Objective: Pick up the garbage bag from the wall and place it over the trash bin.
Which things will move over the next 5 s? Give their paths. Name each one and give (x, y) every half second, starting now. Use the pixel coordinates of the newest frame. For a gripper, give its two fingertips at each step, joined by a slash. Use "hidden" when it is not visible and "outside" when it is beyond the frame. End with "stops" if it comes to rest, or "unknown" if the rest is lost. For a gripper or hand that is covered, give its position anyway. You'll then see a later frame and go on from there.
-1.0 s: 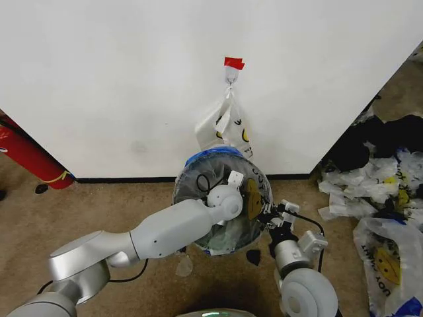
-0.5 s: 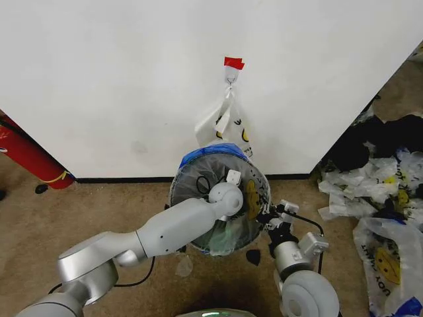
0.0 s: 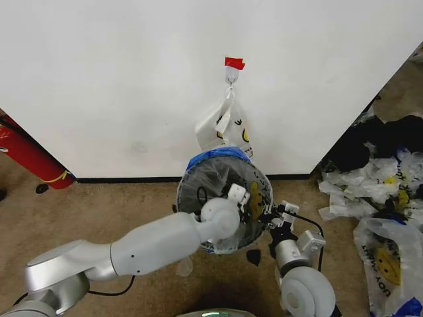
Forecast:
translucent smiley garbage bag with blue edge: (225, 201) (222, 202) (224, 202) (220, 202) (223, 206) (225, 209) (224, 211) (222, 213) (220, 214) stops
round mesh trash bin: (225, 204) (222, 206) (224, 206) (220, 207) (223, 210) (225, 212) (224, 214) (222, 216) (220, 216) (218, 217) (216, 219)
robot's left gripper: (243, 205)/(243, 205) (241, 217)/(241, 218) (241, 205)/(241, 205) (238, 195)/(238, 195) (252, 207)/(253, 207) (245, 200)/(245, 200) (212, 168)/(219, 170) (199, 158)/(212, 161) (197, 163)/(204, 165) (201, 161)/(202, 161) (207, 160)/(207, 160)
robot's right gripper: (266, 193)/(266, 193) (263, 192)/(263, 192) (265, 194)/(265, 194) (259, 194)/(259, 194) (262, 200)/(262, 200) (266, 202)/(266, 202) (262, 203)/(262, 203) (259, 205)/(259, 204) (258, 205)/(258, 205) (257, 205)/(257, 205) (254, 205)/(254, 205)

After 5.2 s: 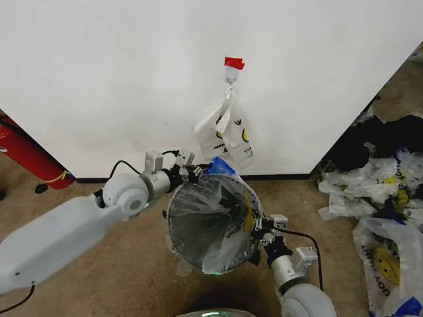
round mesh trash bin: (214, 222) (212, 224) (208, 225) (214, 222) (220, 219) (225, 217) (221, 221) stops
robot's left gripper: (210, 165)/(210, 165) (198, 155)/(198, 156) (201, 155)/(201, 155) (197, 152)/(203, 156) (180, 131)/(199, 143) (144, 155)/(170, 155) (82, 189)/(109, 178) (82, 190)/(106, 177) (88, 193)/(113, 180) (118, 192)/(149, 188) (109, 194)/(147, 193)
robot's right gripper: (253, 204)/(253, 204) (252, 205)/(251, 205) (247, 205)/(247, 205) (247, 206)/(247, 206) (252, 206)/(252, 206) (263, 212)/(263, 212) (255, 215)/(255, 215) (255, 215)/(248, 211) (265, 213)/(247, 207) (322, 189)/(290, 189) (332, 196)/(297, 197)

